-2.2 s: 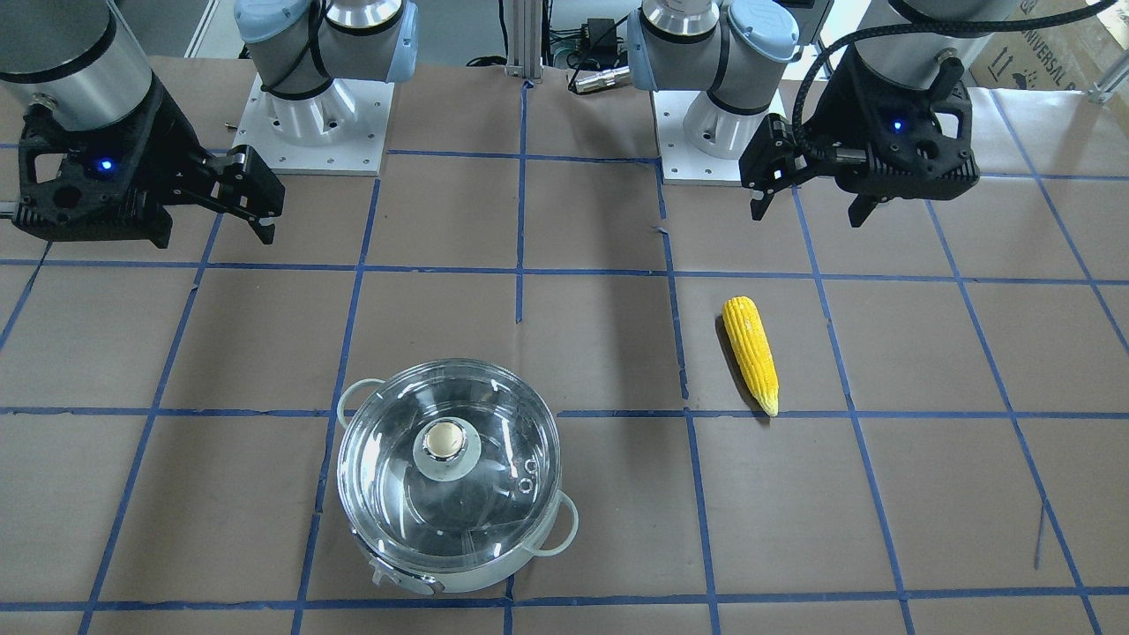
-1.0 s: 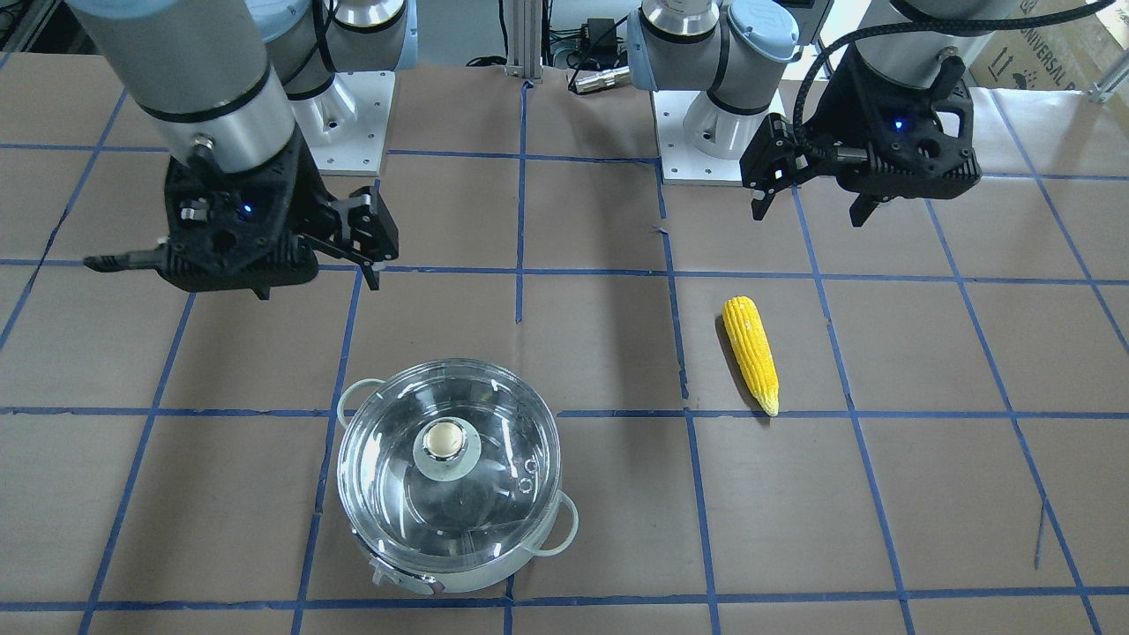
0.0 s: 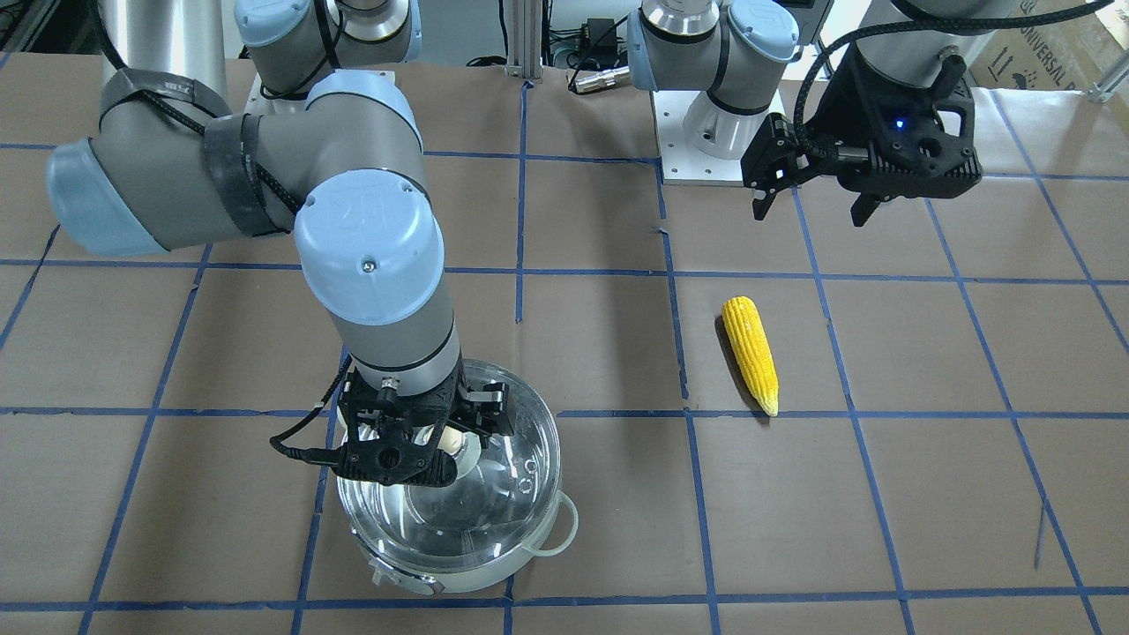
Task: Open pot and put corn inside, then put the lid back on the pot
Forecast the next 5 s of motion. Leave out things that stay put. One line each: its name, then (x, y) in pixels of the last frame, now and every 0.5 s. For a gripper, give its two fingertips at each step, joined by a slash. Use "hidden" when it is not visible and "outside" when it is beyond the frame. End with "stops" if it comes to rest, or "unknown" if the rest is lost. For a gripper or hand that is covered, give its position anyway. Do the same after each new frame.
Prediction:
glass pot lid: (448, 462) (448, 462) (448, 462) (444, 457) (435, 447) (427, 437) (384, 399) (312, 338) (260, 298) (242, 293) (224, 288)
robot's left gripper: (851, 219)/(761, 214) (852, 220)/(762, 214) (852, 220)/(762, 214) (852, 219)/(761, 214) (853, 219)/(762, 213) (848, 221)/(761, 215) (815, 267)/(743, 263) (801, 313)/(740, 312) (788, 333)/(733, 335) (779, 340)/(724, 342) (770, 345)/(731, 345)
robot's right gripper: (480, 439)/(396, 432) (480, 444)/(399, 436) (479, 446)/(401, 438) (468, 448)/(415, 442) (463, 448)/(419, 443) (448, 419)/(401, 414) (368, 359)/(317, 352) (287, 295)/(233, 286) (275, 270)/(221, 261) (236, 267)/(182, 259) (229, 262)/(175, 254)

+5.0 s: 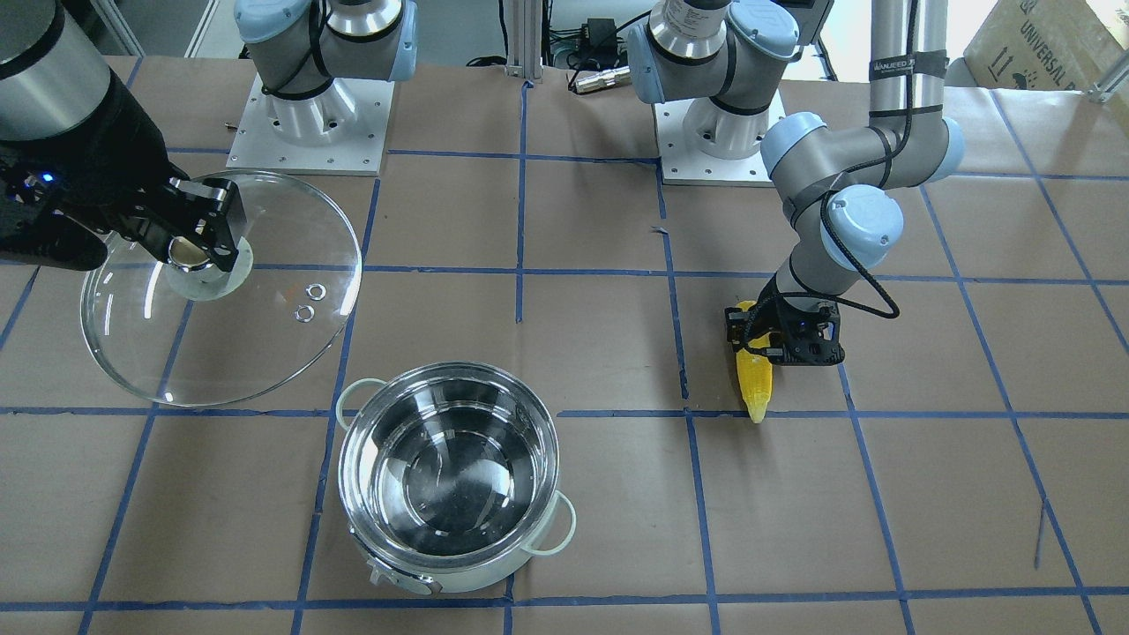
glass pot lid: (222, 288) (223, 288) (224, 287) (226, 286) (227, 286) (227, 286) (228, 286) (228, 286) (228, 286) (248, 294) (322, 326)
yellow corn cob: (753, 360) (752, 365) (713, 378) (609, 404) (550, 433) (492, 462) (479, 465) stops
robot's left gripper: (768, 346)/(733, 346) (762, 351)/(736, 350) (719, 357)/(688, 357) (618, 377)/(586, 385) (510, 420)/(486, 434) (486, 439)/(467, 450) (498, 430)/(459, 453) (515, 416)/(447, 455) (619, 388)/(544, 415) (766, 308)/(684, 314) (825, 227)/(736, 224)
robot's right gripper: (229, 262)/(175, 254) (232, 260)/(178, 252) (233, 260)/(180, 252) (234, 259)/(180, 252) (234, 259)/(180, 252) (235, 259)/(181, 252) (236, 259)/(183, 251) (236, 258)/(183, 251) (236, 258)/(183, 251) (237, 258)/(183, 251) (316, 278)/(263, 272)

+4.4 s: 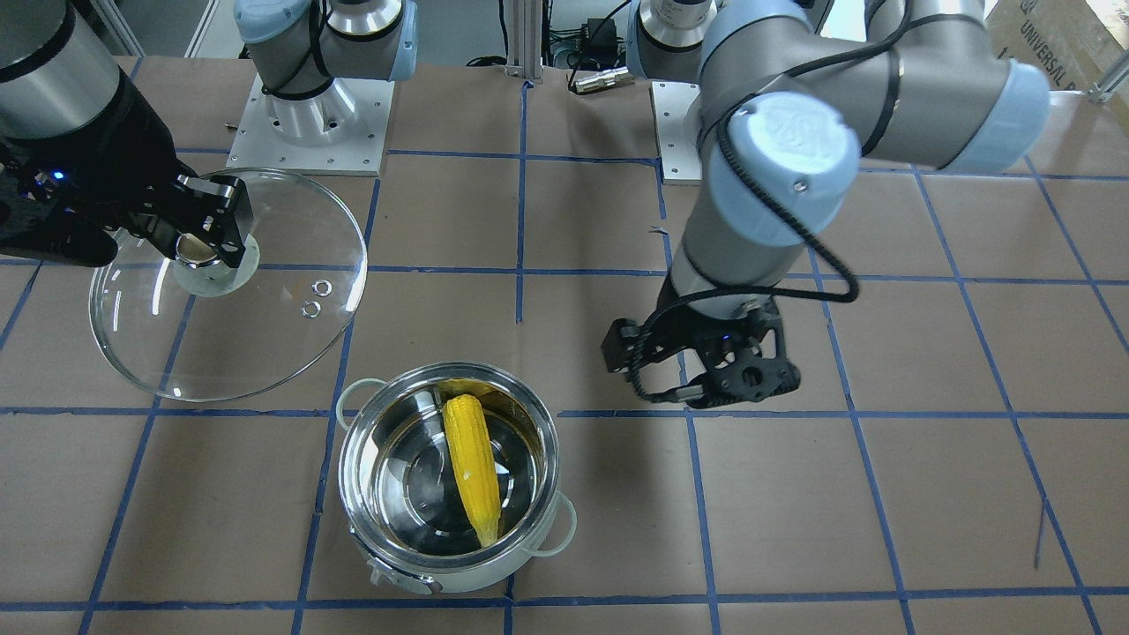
glass pot lid: (228, 286) (302, 317) (362, 355) (398, 405) (428, 447) (432, 453) (436, 457) (439, 458) stops
robot's left gripper: (737, 339)/(657, 350) (817, 240)/(730, 238) (826, 215)/(737, 209) (844, 217)/(756, 214) stops
robot's right gripper: (236, 258)/(183, 251) (280, 264)/(227, 257) (394, 345)/(343, 341) (422, 415)/(375, 412) (445, 435)/(400, 434) (450, 442)/(405, 441) (452, 442)/(407, 441) (458, 440)/(413, 440) (464, 439)/(419, 439) stops

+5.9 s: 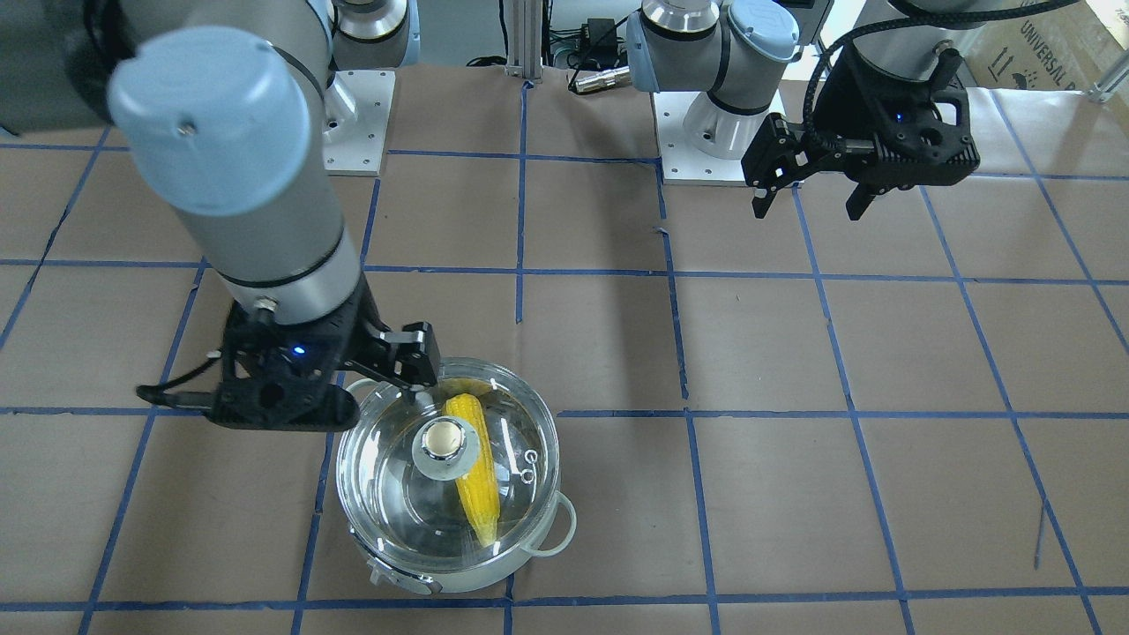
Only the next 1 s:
robot's right gripper: (408, 399)/(322, 397) (289, 309)/(190, 306) (291, 290)/(196, 287)

